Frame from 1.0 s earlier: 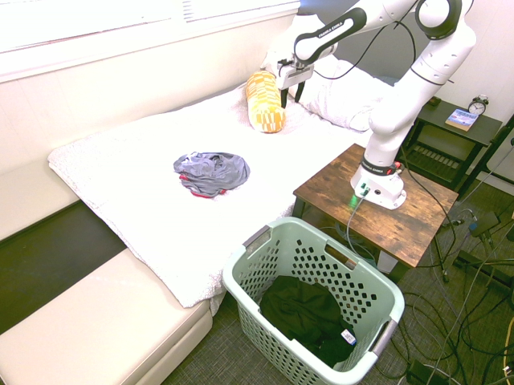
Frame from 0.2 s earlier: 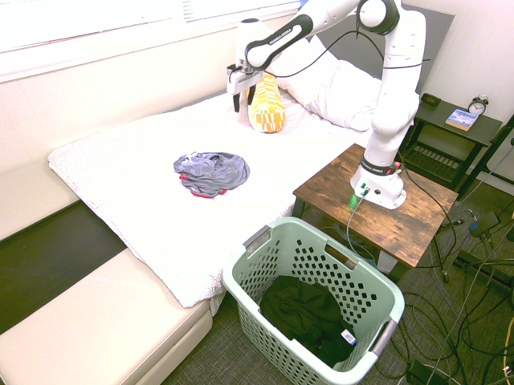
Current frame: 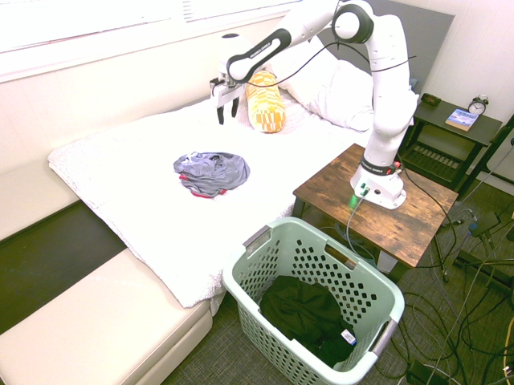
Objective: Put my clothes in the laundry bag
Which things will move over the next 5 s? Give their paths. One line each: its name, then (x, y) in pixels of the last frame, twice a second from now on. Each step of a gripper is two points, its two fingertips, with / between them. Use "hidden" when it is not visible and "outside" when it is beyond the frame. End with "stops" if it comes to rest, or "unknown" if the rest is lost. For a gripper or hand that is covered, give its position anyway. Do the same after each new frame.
grey shirt with red trim: (212, 173) (212, 173) (212, 173) (212, 173) (212, 173) (212, 173) (212, 173) (210, 173) (205, 169) (199, 163) (243, 181)
robot gripper: (222, 124)/(234, 117) (213, 148)/(224, 141) (216, 166)/(226, 159) (221, 175)/(230, 168) (223, 177)/(233, 171) (225, 177)/(232, 171) (226, 175)/(231, 171) (220, 165)/(223, 162) (209, 150)/(212, 147) (197, 134)/(199, 131) (242, 140)/(244, 137)

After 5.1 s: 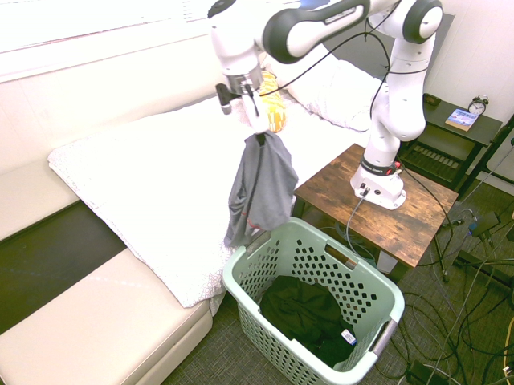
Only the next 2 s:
grey shirt with red trim: (262, 189) (348, 222) (342, 250) (329, 279) (316, 307)
robot gripper: (262, 145)/(263, 141) (359, 174)/(359, 168) (342, 166)/(342, 160) (317, 157)/(318, 149) (292, 147)/(293, 138)

